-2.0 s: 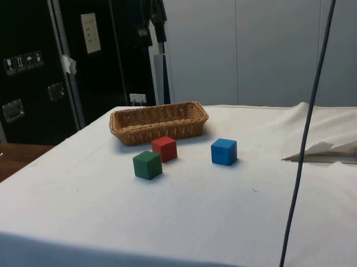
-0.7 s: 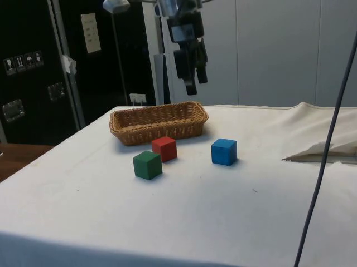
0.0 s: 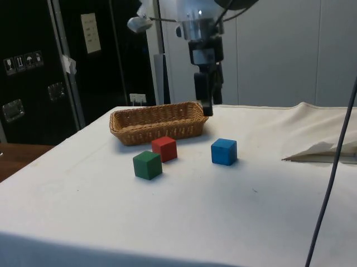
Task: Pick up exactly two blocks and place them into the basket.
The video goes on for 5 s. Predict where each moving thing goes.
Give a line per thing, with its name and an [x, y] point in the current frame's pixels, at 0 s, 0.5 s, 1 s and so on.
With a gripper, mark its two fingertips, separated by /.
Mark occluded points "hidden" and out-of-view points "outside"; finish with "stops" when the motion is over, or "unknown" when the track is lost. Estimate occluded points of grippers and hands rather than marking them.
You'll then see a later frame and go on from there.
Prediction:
blue cube: [224, 152] [224, 152] [224, 152] [224, 152] [225, 150] [224, 148] [213, 136] [201, 125] [193, 112] [185, 99] [178, 96]
robot gripper: [208, 115]/[218, 103] [224, 129]/[232, 116] [225, 135]/[234, 121] [221, 149]/[233, 133] [220, 151]/[229, 140] [219, 149]/[227, 138] [209, 138]/[217, 127] [196, 126]/[205, 116] [188, 113]/[196, 103] [181, 100]/[189, 92] [173, 97]/[180, 89]

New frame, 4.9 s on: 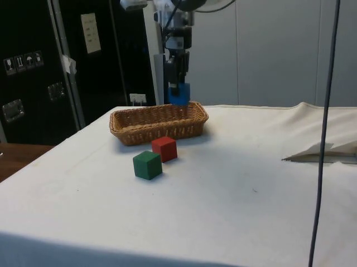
blue cube: [179, 94] [176, 105] [178, 111] [178, 114] [178, 116] stops
robot gripper: [175, 95]/[182, 86] [172, 105]/[178, 97] [174, 111]/[179, 104] [173, 112]/[178, 103] [167, 107]/[175, 98] [162, 103]/[171, 92] [153, 108]/[164, 97] [143, 115]/[155, 104] [135, 124]/[148, 113] [129, 134]/[143, 122] [128, 145]/[142, 131]

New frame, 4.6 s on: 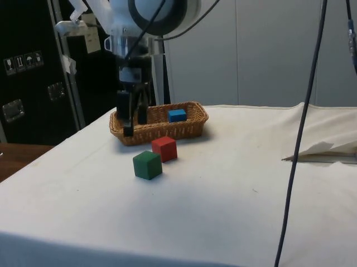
robot gripper: [128, 136]/[142, 123] [128, 147]/[142, 133] [131, 159]/[145, 144] [136, 166]/[149, 150] [141, 169]/[152, 152] [142, 173]/[153, 154] [143, 172]/[151, 156] [142, 166]/[149, 153] [139, 152]/[146, 142] [136, 147]/[144, 139] [133, 149]/[145, 137]

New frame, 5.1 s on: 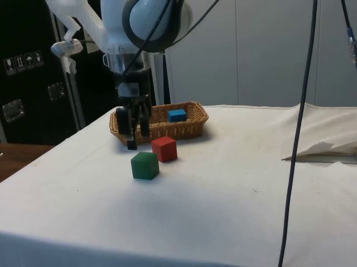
green cube: [145, 166] [145, 166] [145, 166] [144, 167] [143, 159] [139, 145] [133, 122] [125, 104] [121, 98] [125, 103] [134, 113]
robot gripper: [132, 149]/[146, 136] [133, 154]/[147, 139] [135, 171]/[149, 154] [138, 180]/[147, 166] [137, 172]/[146, 157] [134, 158]/[143, 144] [126, 135]/[136, 122] [118, 116]/[128, 105] [114, 108]/[124, 98] [119, 112]/[128, 103] [129, 122]/[137, 112]

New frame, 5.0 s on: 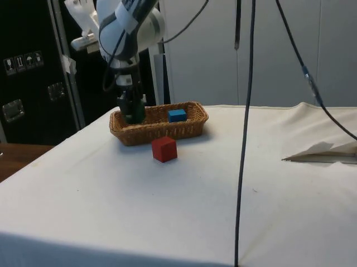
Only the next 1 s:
green cube: [134, 113] [137, 117] [139, 120]
robot gripper: [129, 122]/[137, 112] [132, 125]/[140, 114] [134, 127]/[144, 115]

